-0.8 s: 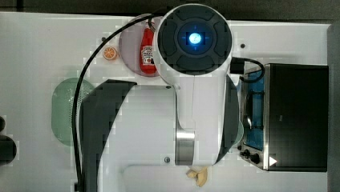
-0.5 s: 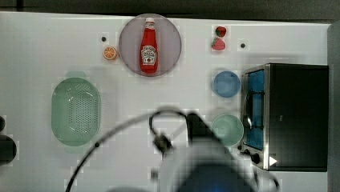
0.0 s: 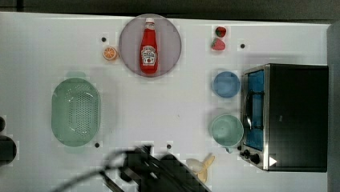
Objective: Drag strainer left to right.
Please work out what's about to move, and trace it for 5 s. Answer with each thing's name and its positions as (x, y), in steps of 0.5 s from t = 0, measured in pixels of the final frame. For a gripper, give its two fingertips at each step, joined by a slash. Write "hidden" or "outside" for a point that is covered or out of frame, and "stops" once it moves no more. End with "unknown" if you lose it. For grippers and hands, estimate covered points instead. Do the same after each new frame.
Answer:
green oval strainer: (76, 112) (76, 112) (76, 112) (76, 112) (76, 112) (76, 112) (84, 115) (98, 116) (117, 114) (136, 113) (157, 111)
gripper: (180, 190)/(146, 156) (113, 139)/(89, 116) (78, 147)/(64, 125) (72, 135)/(65, 112) (89, 130)/(87, 107) (94, 123)/(93, 101) (103, 129)/(103, 108) (117, 128)/(119, 106) (135, 125)/(136, 103) (151, 125)/(152, 104) (173, 121)/(174, 100)

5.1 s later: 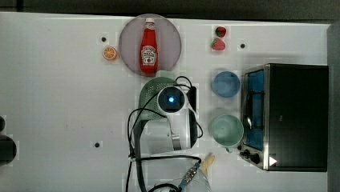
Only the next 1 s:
green oval strainer: (163, 111) (175, 114) (183, 116)
gripper: (177, 121)/(178, 99) (190, 122)/(190, 101) (197, 125)/(195, 104)

